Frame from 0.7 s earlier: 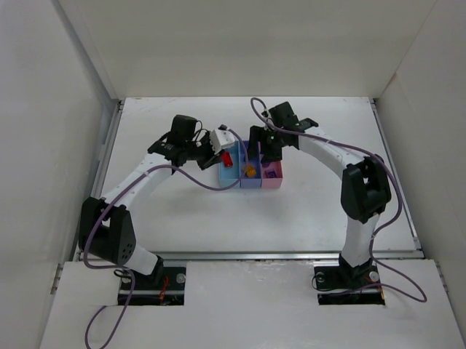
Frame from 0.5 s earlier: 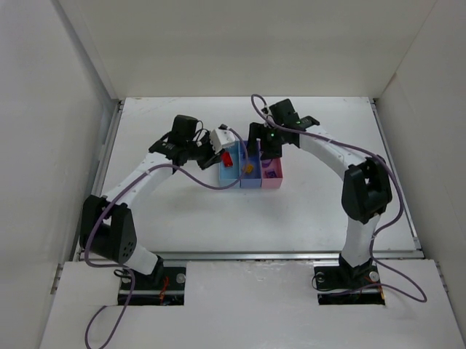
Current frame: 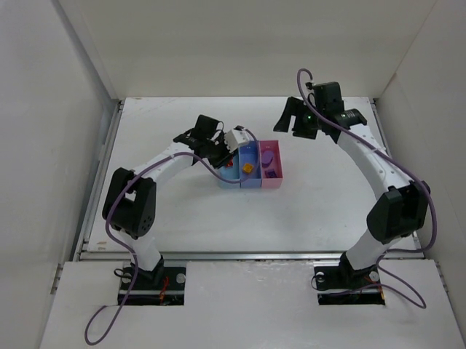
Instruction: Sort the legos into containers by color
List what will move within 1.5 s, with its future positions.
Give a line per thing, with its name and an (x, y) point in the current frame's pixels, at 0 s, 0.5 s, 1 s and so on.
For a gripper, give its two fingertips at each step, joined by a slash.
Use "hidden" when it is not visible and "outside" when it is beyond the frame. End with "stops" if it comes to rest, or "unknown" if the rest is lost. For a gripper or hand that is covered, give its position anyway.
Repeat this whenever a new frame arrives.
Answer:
small red lego: (230, 163) hidden hidden (236, 172)
robot's left gripper: (226, 157)/(228, 163) (226, 150)/(233, 162) (228, 156)/(231, 160) (173, 122)/(181, 124)
robot's right gripper: (274, 129)/(292, 134) (275, 134)/(293, 139) (275, 134)/(293, 139) (339, 119)/(365, 129)

